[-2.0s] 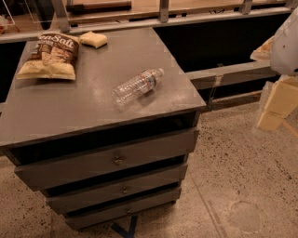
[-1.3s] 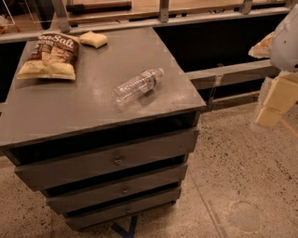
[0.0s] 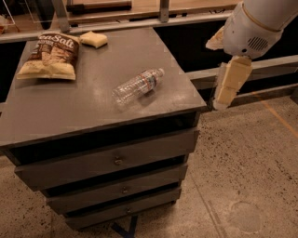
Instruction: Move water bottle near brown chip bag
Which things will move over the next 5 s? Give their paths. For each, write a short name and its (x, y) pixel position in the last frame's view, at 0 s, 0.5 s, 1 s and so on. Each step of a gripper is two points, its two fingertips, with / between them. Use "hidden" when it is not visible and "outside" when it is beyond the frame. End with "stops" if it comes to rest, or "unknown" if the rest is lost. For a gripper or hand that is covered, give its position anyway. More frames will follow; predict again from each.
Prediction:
clear plastic water bottle: (138, 87) (138, 87) (138, 87) (138, 87) (138, 87) (138, 87) (138, 87) (138, 87) (136, 84) (130, 77) (123, 70)
robot gripper with yellow fingers: (206, 46)/(219, 108) (185, 43)/(205, 100) (168, 45)/(191, 96) (152, 48)/(176, 95) (140, 51)/(164, 93) (131, 53)/(154, 95) (123, 57)/(149, 98) (120, 63)/(144, 99) (121, 76)/(136, 95) (116, 70)/(130, 89) (110, 61)/(125, 79)

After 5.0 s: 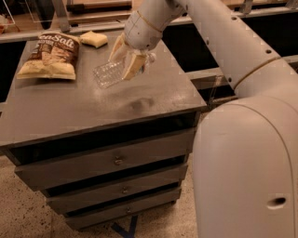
clear plastic water bottle: (123, 70) (120, 67) (109, 73) (103, 72) (97, 72) (92, 72) (88, 71) (81, 73) (75, 75) (72, 77) (71, 78)
robot gripper with yellow fingers: (110, 61)/(125, 79) (106, 56)/(118, 78) (94, 61)/(104, 84) (88, 61)/(97, 83) (83, 62)/(90, 83) (78, 62)/(84, 82) (74, 62)/(80, 81) (68, 63)/(74, 83) (61, 66)/(69, 85) (58, 68)/(67, 87) (57, 69)/(66, 88)

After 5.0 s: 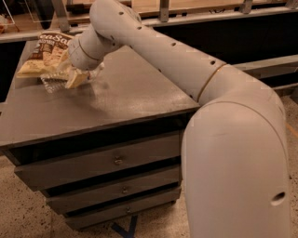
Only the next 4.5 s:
clear plastic water bottle: (71, 78) (69, 77) (68, 85) (69, 86) (68, 84) stops
robot gripper with yellow fingers: (57, 69)/(66, 88) (54, 60)/(67, 89) (51, 43)/(77, 100) (52, 43)/(77, 100) (56, 39)/(75, 99) (61, 35)/(73, 96) (66, 30)/(72, 93) (71, 27)/(75, 91) (85, 26)/(83, 90) (98, 25)/(92, 89)

